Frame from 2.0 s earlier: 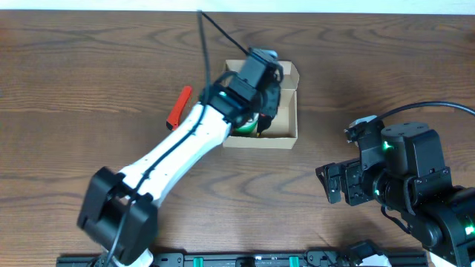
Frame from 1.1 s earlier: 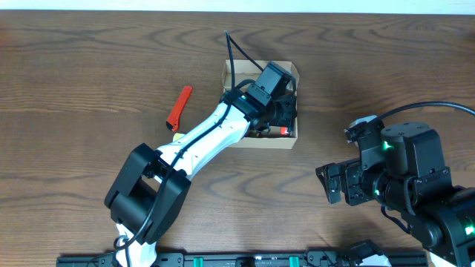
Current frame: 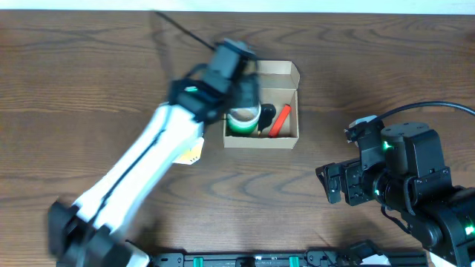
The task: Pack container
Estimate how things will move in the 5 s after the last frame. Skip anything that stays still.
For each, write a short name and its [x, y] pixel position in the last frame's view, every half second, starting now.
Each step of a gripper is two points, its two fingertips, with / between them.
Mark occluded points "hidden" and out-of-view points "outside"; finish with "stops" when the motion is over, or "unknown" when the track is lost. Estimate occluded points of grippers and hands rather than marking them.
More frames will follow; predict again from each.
red box cutter: hidden [179, 108] [179, 108] [179, 108] [178, 108] [175, 109] [176, 94] [223, 99] [253, 122] [253, 133] [251, 134]
left gripper: [232, 94]/[255, 96] [157, 86]/[180, 86] [171, 102]/[194, 105] [171, 103]/[195, 109] [171, 103]/[188, 107] [171, 103]/[182, 105] [171, 89]/[181, 92] [216, 95]/[224, 103] [249, 117]/[253, 128] [251, 123]/[254, 135] [244, 116]/[250, 131]

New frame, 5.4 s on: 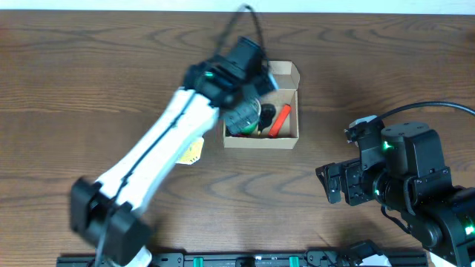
yellow notepad: [186, 148] [186, 148] [186, 148] [186, 148] [186, 148] [187, 147] [188, 139] [190, 132] [194, 116] [215, 86] [242, 82]
left gripper: [239, 111]/[247, 128] [168, 96]/[190, 98] [145, 113]/[169, 113] [172, 142]/[194, 145] [176, 145]/[200, 150] [178, 142]/[203, 151] [179, 135]/[204, 143] [180, 128]/[205, 134] [183, 114]/[208, 119] [203, 91]/[226, 99] [231, 87]/[254, 100]

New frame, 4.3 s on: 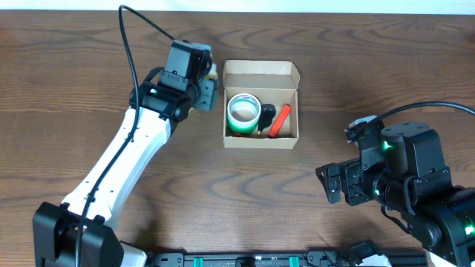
yellow notepad: [203, 88] [229, 84] [248, 82] [250, 82] hidden hidden hidden [243, 115] stops
left gripper: [190, 92]/[214, 98] [218, 89]/[241, 99] [236, 87]/[259, 100] [237, 86]/[261, 101] [237, 96]/[259, 112] [235, 98]/[261, 117] [213, 90]/[242, 106] [181, 86]/[208, 93] [177, 80]/[196, 82] [194, 75]/[201, 78] [205, 74]/[207, 79]
right gripper: [317, 170]/[330, 202] [317, 170]/[330, 202] [317, 170]/[330, 202] [317, 170]/[330, 202] [317, 170]/[330, 202] [317, 170]/[330, 202] [317, 170]/[330, 202] [315, 168]/[329, 200] [311, 148]/[321, 177] [305, 106]/[307, 123] [298, 85]/[298, 90]

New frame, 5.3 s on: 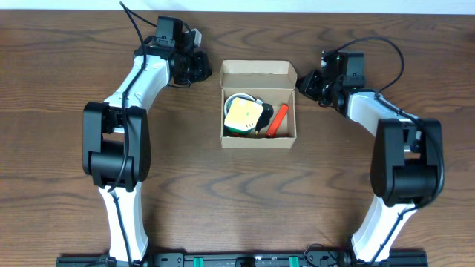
cardboard box with lid: [258, 105] [258, 100] [256, 95] [254, 92] [252, 91] [253, 100] [254, 111] [255, 119] stops
left gripper: [209, 70]/[210, 73] [214, 69]/[214, 73] [209, 66]/[209, 69] [209, 63]/[209, 66] [210, 61]/[209, 65] [217, 63]/[216, 66] [219, 73]/[218, 76] [222, 100]/[219, 103] [233, 119]/[231, 122] [229, 125]/[227, 129] [225, 131]/[222, 136]
right gripper: [297, 82]/[297, 86] [294, 82]/[294, 85] [292, 80]/[292, 83] [290, 77]/[290, 80] [290, 73]/[290, 76] [291, 71]/[291, 75] [290, 73]/[290, 76] [284, 88]/[284, 91] [286, 112]/[287, 115] [299, 115]/[299, 119] [311, 118]/[311, 124]

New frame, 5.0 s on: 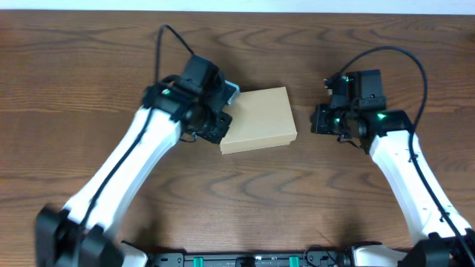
cardboard box with lid: [255, 120] [252, 120] [246, 120] stops
left gripper: [225, 131]/[222, 136] [206, 133]/[201, 141] [197, 141]/[193, 148] [188, 155]/[185, 166] [183, 175]/[177, 202] [199, 177]/[189, 210] [189, 177]/[182, 212] [176, 174]/[171, 210] [180, 174]/[176, 208] [185, 176]/[180, 209] [185, 176]/[180, 209]
right gripper: [312, 118]/[312, 124] [297, 123]/[297, 129] [291, 124]/[291, 131] [304, 133]/[305, 147] [331, 173]/[337, 211] [309, 198]/[325, 237] [305, 202]/[323, 241] [304, 203]/[323, 242] [304, 203]/[323, 243] [304, 203]/[323, 243] [299, 201]/[318, 239]

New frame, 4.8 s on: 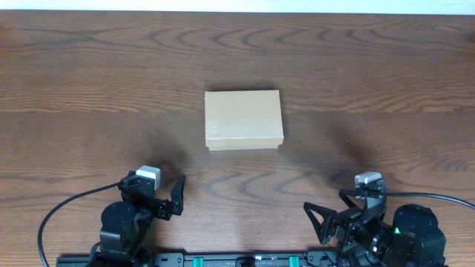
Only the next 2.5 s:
right gripper: [304, 203]/[323, 243] [293, 198]/[311, 235] [285, 194]/[301, 229] [281, 194]/[295, 227] stops

